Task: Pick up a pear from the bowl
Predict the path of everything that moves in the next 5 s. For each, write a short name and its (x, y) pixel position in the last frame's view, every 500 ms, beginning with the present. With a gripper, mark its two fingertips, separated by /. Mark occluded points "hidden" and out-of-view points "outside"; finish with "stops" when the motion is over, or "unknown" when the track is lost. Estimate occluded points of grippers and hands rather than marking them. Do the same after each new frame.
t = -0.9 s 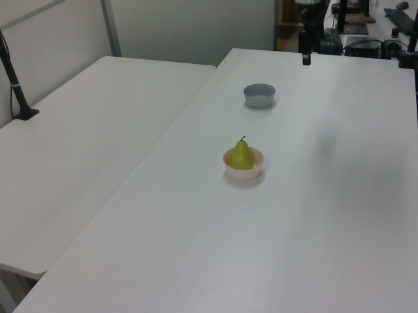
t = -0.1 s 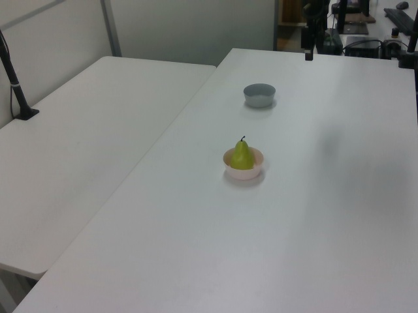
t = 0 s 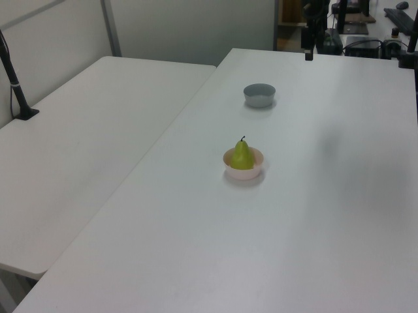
green pear: (242, 158) (242, 158) (242, 158) (242, 158) (242, 158) (241, 158) (240, 128) (264, 94) (294, 85) (302, 104) (300, 118)
gripper: (320, 49)/(310, 61) (317, 51)/(308, 63) (291, 78)/(281, 92) (261, 120)/(248, 135) (252, 144)/(239, 161) (247, 154)/(236, 169) (241, 142)/(230, 154) (270, 87)/(259, 98) (305, 78)/(300, 90) (307, 101)/(303, 113) (302, 113)/(298, 125)

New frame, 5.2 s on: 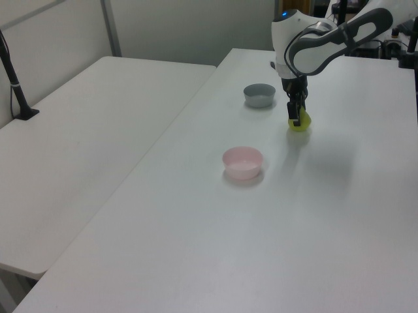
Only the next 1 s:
gripper: (303, 112)/(298, 126) (305, 87)/(299, 102) (317, 60)/(310, 73)

